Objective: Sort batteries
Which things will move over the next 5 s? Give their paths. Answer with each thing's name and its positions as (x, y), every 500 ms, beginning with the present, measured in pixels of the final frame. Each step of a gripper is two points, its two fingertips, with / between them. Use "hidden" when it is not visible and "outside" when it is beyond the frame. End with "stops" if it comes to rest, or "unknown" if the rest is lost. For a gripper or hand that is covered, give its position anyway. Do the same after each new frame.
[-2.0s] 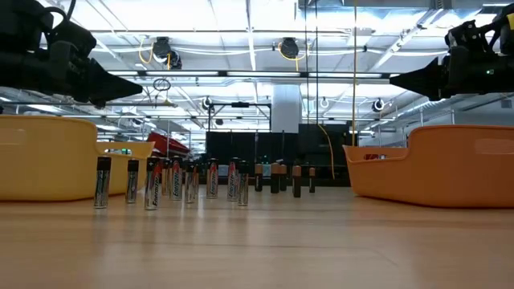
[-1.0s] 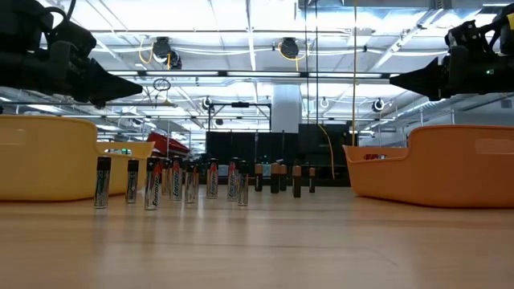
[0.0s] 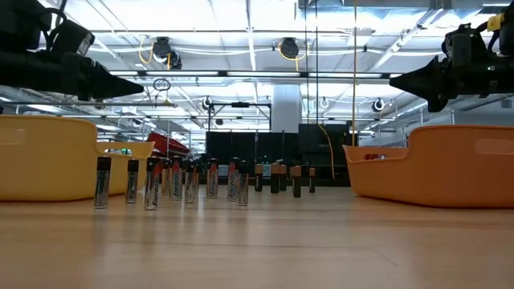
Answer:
robot's left gripper: (143, 90)/(143, 90) (143, 86)/(143, 86) (142, 82)/(142, 82) (143, 85)/(143, 84) (143, 71)/(143, 71) (142, 61)/(142, 61) (142, 64)/(142, 59) (141, 66)/(139, 61) stops
robot's right gripper: (390, 83)/(390, 83) (390, 80)/(390, 80) (390, 79)/(390, 79) (390, 93)/(390, 93) (389, 79)/(388, 83) (350, 69)/(350, 75) (291, 92)/(291, 95) (262, 136)/(260, 135) (260, 166)/(257, 164) (257, 180)/(255, 177) (256, 183)/(255, 182)

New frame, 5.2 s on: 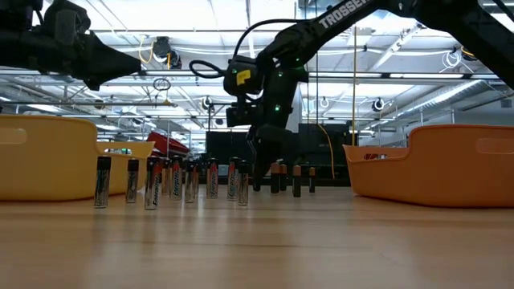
copper-top black battery: (257, 177) (254, 100) (381, 149) hidden hidden hidden hidden hidden hidden hidden hidden
copper-top black battery: (283, 177) (283, 177) (283, 177) (283, 177) (283, 177) (283, 177) (283, 177) (283, 163) (346, 114) hidden hidden
robot's left gripper: (141, 67)/(140, 63) (140, 74)/(140, 71) (138, 54)/(135, 50) (137, 55)/(132, 49) (136, 60)/(132, 54) (136, 67)/(132, 62) (137, 71)/(133, 66) (137, 71)/(133, 67) (134, 84)/(131, 79) stops
robot's right gripper: (255, 182)/(254, 182) (252, 107)/(252, 105) (383, 140)/(383, 140) (300, 117)/(309, 119) (274, 148)/(283, 151) (277, 169)/(284, 168) (281, 189)/(284, 187) (277, 170)/(278, 170) (346, 125)/(347, 125) (339, 123)/(347, 124) (307, 154)/(311, 153)

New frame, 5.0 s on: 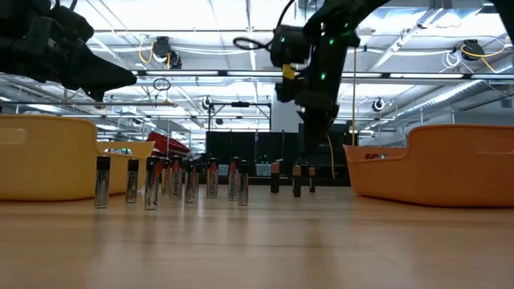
slim copper-top black battery: (312, 180) (312, 180) (313, 177) (335, 153) (364, 126) hidden hidden hidden hidden hidden hidden
robot's left gripper: (135, 80)/(131, 76) (135, 81)/(131, 77) (135, 82)/(131, 78) (135, 83)/(132, 79) (138, 68)/(135, 62) (141, 67)/(140, 63) (140, 75)/(140, 70) stops
robot's right gripper: (307, 154)/(311, 153) (310, 179)/(312, 177) (313, 184)/(313, 184) (323, 143)/(324, 143) (387, 145)/(390, 144) (301, 114)/(307, 115) (286, 94)/(293, 96) (286, 102)/(294, 104) (286, 102)/(295, 104) (286, 100)/(294, 102) (281, 101)/(288, 103)

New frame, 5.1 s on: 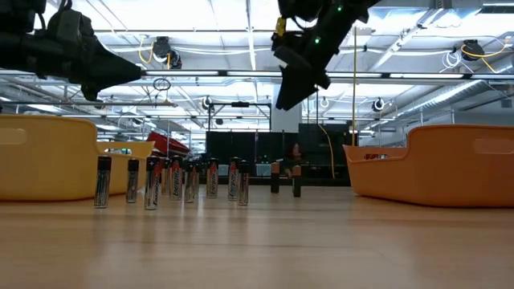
copper-top black battery: (275, 178) (275, 178) (275, 178) (275, 178) (275, 178) (280, 166) (304, 105) (381, 124) hidden hidden hidden
robot's right gripper: (277, 108)/(284, 109) (269, 123)/(275, 127) (271, 147)/(274, 147) (273, 173)/(274, 171) (271, 179)/(271, 177) (270, 177)/(270, 177) (301, 107)/(301, 107) (376, 117)/(377, 117) (314, 118)/(320, 119) (294, 154)/(297, 154) (293, 183)/(296, 179)

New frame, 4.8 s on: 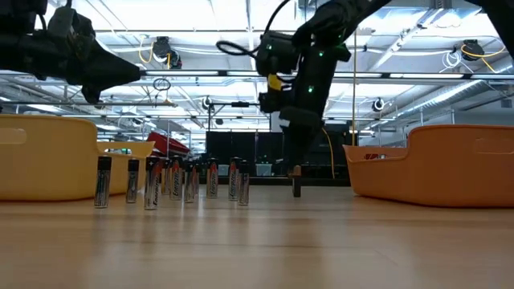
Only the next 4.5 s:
slim copper-top black battery: (295, 180) (295, 180) (346, 124) hidden hidden hidden hidden hidden hidden hidden
copper-top black battery: (297, 181) (297, 181) (297, 181) (297, 181) (297, 181) (297, 181) (298, 178) (313, 162) (362, 120) hidden
robot's right gripper: (289, 171)/(293, 168) (295, 185)/(295, 184) (346, 127)/(346, 126) (342, 138)/(348, 133) (290, 162)/(296, 160) (297, 187)/(300, 181) (300, 197)/(301, 197) (308, 181)/(308, 181) (390, 146)/(391, 144) (391, 137)/(397, 136)

